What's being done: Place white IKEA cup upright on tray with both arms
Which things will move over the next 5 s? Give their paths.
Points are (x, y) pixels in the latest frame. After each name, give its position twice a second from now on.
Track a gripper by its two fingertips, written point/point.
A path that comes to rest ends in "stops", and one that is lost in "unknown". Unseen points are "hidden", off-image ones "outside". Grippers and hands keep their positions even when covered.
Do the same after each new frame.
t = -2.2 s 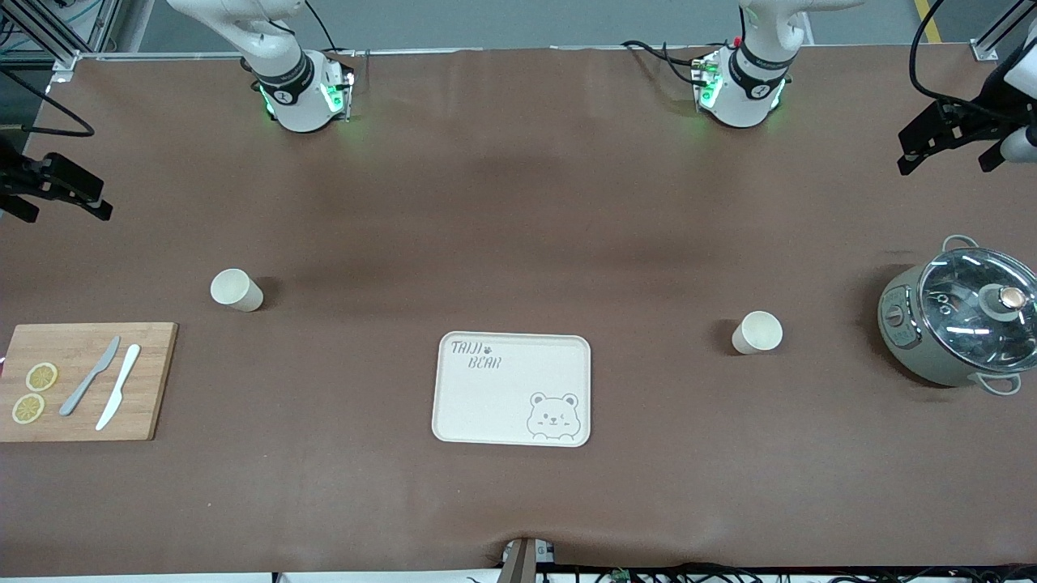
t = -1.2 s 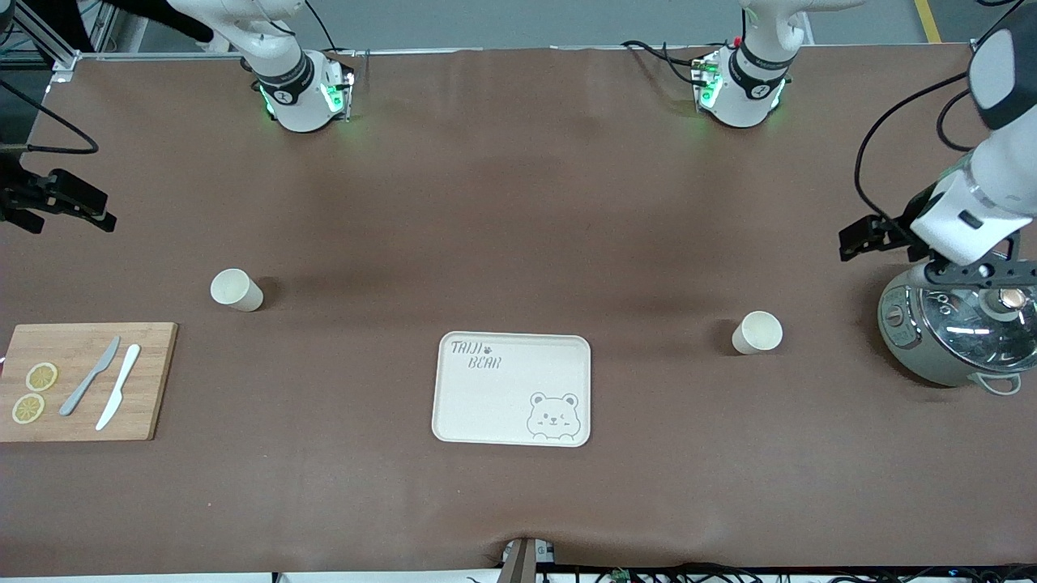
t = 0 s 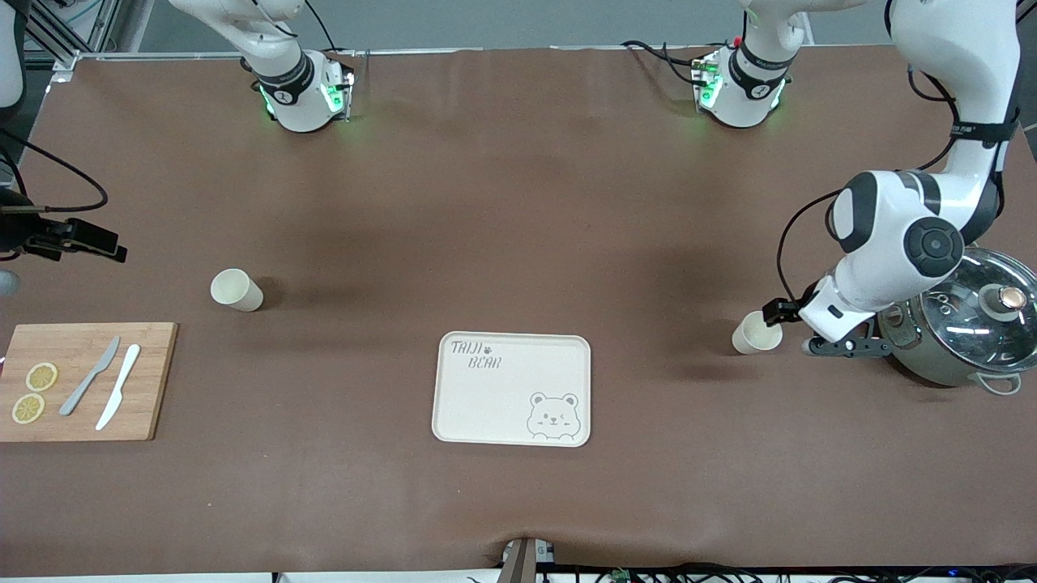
white cup: (757, 334) (755, 334) (752, 334) (703, 346) (636, 356) (562, 351) (553, 353) (562, 364) stops
white cup: (237, 290) (237, 290) (237, 290) (237, 290) (237, 290) (237, 290) (236, 290) (234, 291) (229, 296) (247, 321) (326, 349)
robot's left gripper: (768, 323)/(809, 324) (758, 333)/(790, 334) (767, 334)/(770, 334) (754, 349)/(755, 349) (640, 360)/(641, 360) (570, 350)/(572, 350) (565, 356)/(567, 356) (577, 366)/(579, 366) (574, 379)/(606, 374) (643, 359)/(694, 347) (747, 333)/(802, 321)
robot's right gripper: (64, 255)/(123, 256) (84, 274)/(139, 276) (110, 297)/(160, 301) (151, 297)/(193, 301) (170, 293)/(206, 297) (187, 286)/(217, 289) (202, 286)/(221, 288) (214, 287)/(215, 287) (201, 292)/(202, 292) (215, 318)/(215, 318) (297, 348)/(297, 348)

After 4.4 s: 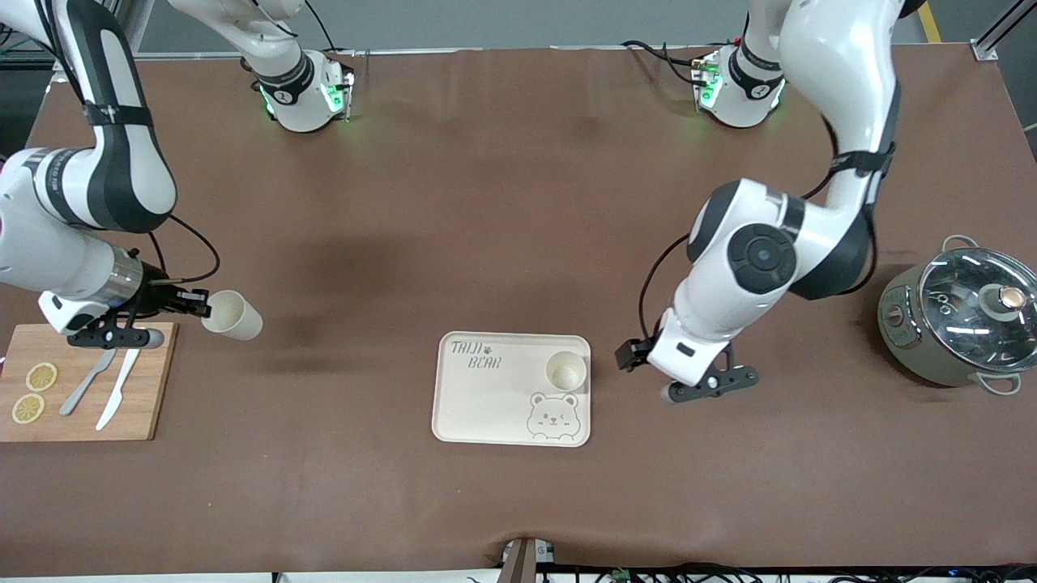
white cup: (232, 316) (310, 343) (393, 358) (459, 357) stops
robot's left gripper: (628, 366)/(678, 355) (726, 339)/(780, 326) (805, 320)/(862, 309) (861, 320)/(919, 308) (868, 316)/(927, 304) (879, 309)/(939, 297) (883, 289)/(945, 279) (897, 274)/(960, 263) (899, 266)/(963, 255) (903, 227)/(970, 219) (889, 222)/(958, 216)
robot's right gripper: (207, 312)/(208, 312) (279, 343)/(280, 343) (380, 348)/(381, 348) (449, 344)/(449, 345) (444, 348)/(451, 352) (431, 343)/(466, 362) (357, 334)/(399, 361) (253, 315)/(299, 338) (141, 277)/(192, 291) (58, 243)/(119, 241) (41, 218)/(107, 214)

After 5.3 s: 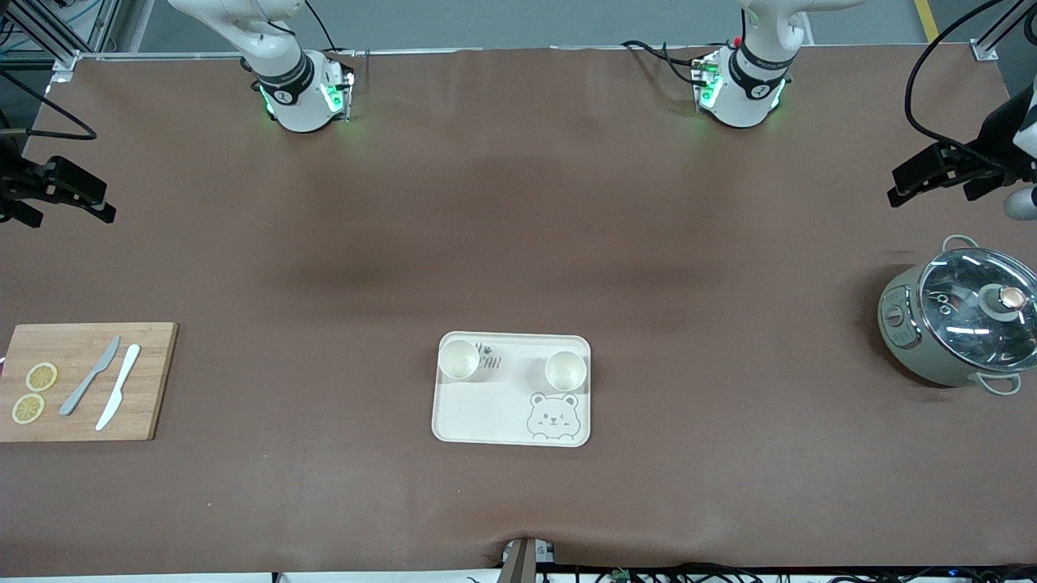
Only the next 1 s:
robot's left gripper: (893, 201)/(962, 195) (865, 179)/(937, 177) (862, 183)/(934, 182)

